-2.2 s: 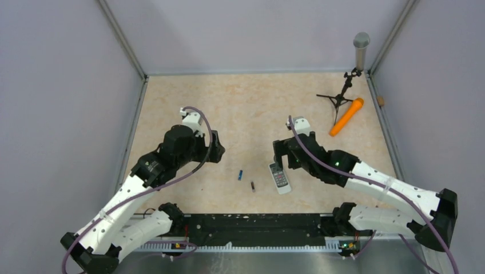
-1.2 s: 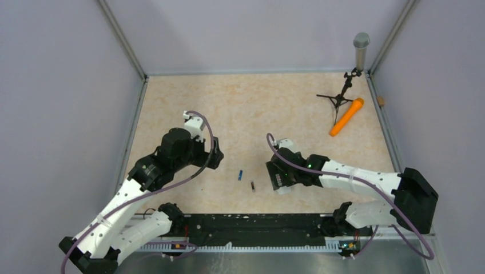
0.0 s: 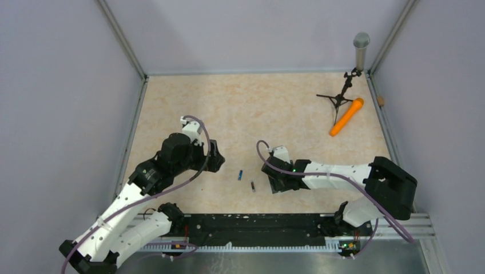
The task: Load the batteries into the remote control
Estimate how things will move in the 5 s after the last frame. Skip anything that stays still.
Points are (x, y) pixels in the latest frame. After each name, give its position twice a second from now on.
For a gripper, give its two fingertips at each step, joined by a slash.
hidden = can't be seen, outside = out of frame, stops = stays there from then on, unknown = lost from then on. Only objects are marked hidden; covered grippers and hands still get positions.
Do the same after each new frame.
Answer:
white remote control: hidden (274, 169) (268, 169) (256, 169) (248, 170) (243, 172) stops
robot's left gripper: (203, 155)/(223, 159) (212, 160)/(230, 160) (227, 154)/(238, 154) (236, 158)/(241, 159) (238, 159)/(239, 163) (238, 159)/(238, 163) (238, 160)/(238, 163) (236, 160)/(239, 160) (235, 163)/(239, 160) stops
robot's right gripper: (275, 187)/(287, 184) (275, 184)/(286, 181) (269, 177)/(279, 173) (259, 180)/(264, 175) (251, 181)/(252, 176) (248, 182)/(249, 178) (248, 183)/(249, 179) (245, 186)/(253, 175) (249, 181)/(259, 170) (243, 184)/(251, 173) (248, 181)/(250, 179)

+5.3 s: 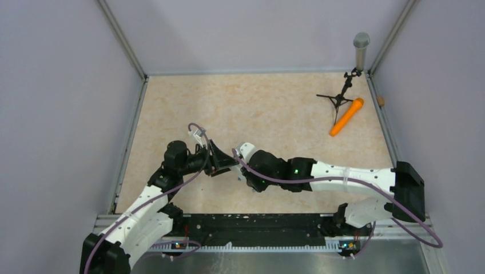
white remote control: (242, 171) (245, 171) (245, 183) (242, 187) (242, 188) (243, 184) (246, 177) stops
white battery cover: hidden (255, 181) (257, 192) (255, 197) (255, 197) (256, 191) (259, 181) (261, 176) stops
robot's left gripper: (233, 166)/(238, 161) (233, 167)/(238, 167) (232, 170)/(234, 178) (233, 180)/(233, 188) (234, 185)/(234, 186) (235, 179)/(235, 180) (237, 175)/(237, 175) stops
robot's right gripper: (248, 182)/(250, 180) (254, 180)/(255, 177) (254, 193)/(254, 191) (251, 197)/(251, 195) (251, 199)/(251, 197) (251, 192)/(255, 183) (265, 180)/(273, 173) (263, 177)/(271, 173) (257, 175)/(262, 172) stops

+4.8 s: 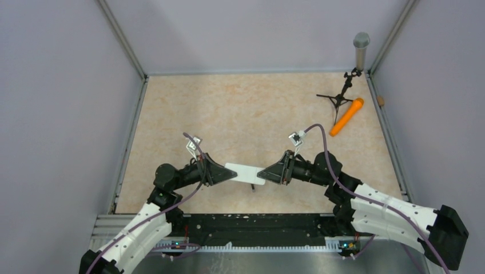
white remote control: (246, 174) (247, 177) (243, 166) (238, 163) (237, 168) (238, 173) (241, 178) (244, 187) (244, 197) stops
white battery cover: (260, 176) (267, 181) (272, 180) (272, 171) (271, 164) stops
robot's left gripper: (237, 172)/(237, 172) (238, 174)/(238, 175) (235, 166)/(236, 166) (230, 162)/(231, 162) (228, 166)/(229, 165) (230, 172)/(232, 172) (234, 176)/(235, 175) (235, 184)/(236, 184) (238, 196)/(239, 195) (236, 199)/(237, 198) (234, 198)/(235, 197)
robot's right gripper: (257, 174)/(259, 173) (264, 179)/(264, 178) (270, 179)/(270, 178) (269, 170)/(269, 170) (268, 163)/(269, 163) (268, 158)/(268, 158) (266, 155)/(270, 156) (272, 150)/(278, 150) (268, 170)/(275, 168) (256, 178)/(263, 175) (250, 186)/(257, 183)

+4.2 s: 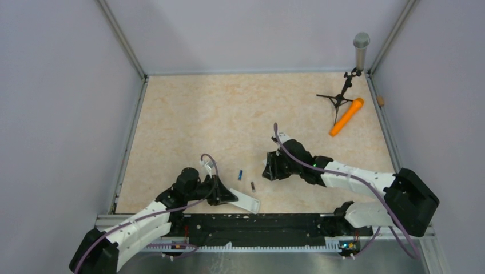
white remote control: (243, 201) (242, 200) (241, 198) (239, 198) (239, 197) (240, 196) (246, 192) (250, 193) stops
robot's left gripper: (236, 199)/(237, 198) (235, 198)/(236, 198) (233, 198)/(234, 197) (232, 197)/(233, 196) (232, 197)/(233, 196) (233, 195)/(234, 194) (240, 190)/(242, 189) (239, 194)/(247, 190) (226, 197)/(236, 194) (230, 183)/(231, 183) (233, 183)/(233, 183)
robot's right gripper: (263, 175)/(270, 173) (251, 182)/(259, 179) (248, 188)/(255, 184) (250, 188)/(255, 185) (252, 187)/(252, 187) (262, 183)/(263, 183) (270, 179)/(270, 179) (271, 179)/(272, 179) (269, 180)/(270, 180) (269, 189)/(269, 189) (269, 193)/(269, 193)

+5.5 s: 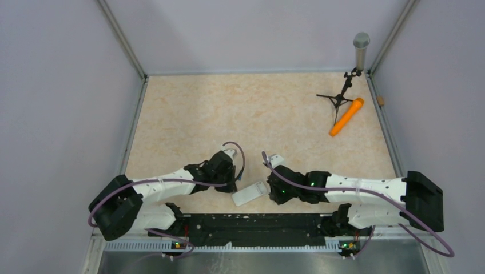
robot's left gripper: (236, 190)/(236, 190) (242, 201)/(242, 201) (241, 197)/(242, 197) (229, 187)/(235, 187) (232, 184)/(241, 184) (240, 186)/(244, 186) (243, 187)/(245, 187) stops
robot's right gripper: (272, 196)/(272, 196) (274, 196)/(274, 196) (273, 193)/(273, 193) (266, 186)/(266, 186) (255, 186)/(255, 185) (249, 188)/(249, 187) (245, 190)/(245, 189) (245, 190)/(245, 189) (248, 191)/(248, 186) stops

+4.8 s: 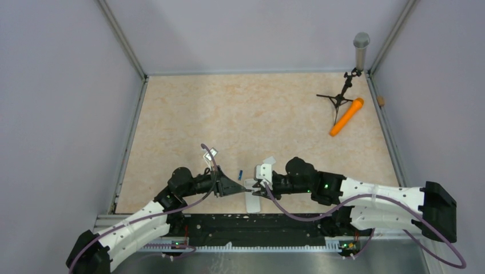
robot's left gripper: (245, 188)/(245, 188) (246, 188)/(246, 188) (246, 188)/(246, 188) (240, 187)/(243, 187) (227, 187)/(234, 185) (225, 189)/(232, 187) stops
robot's right gripper: (252, 193)/(252, 188) (251, 192)/(251, 187) (251, 190)/(251, 190) (253, 186)/(253, 186) (254, 181)/(254, 180) (257, 181)/(257, 180) (256, 180)/(256, 180) (254, 181)/(254, 180) (253, 181)/(253, 180) stops

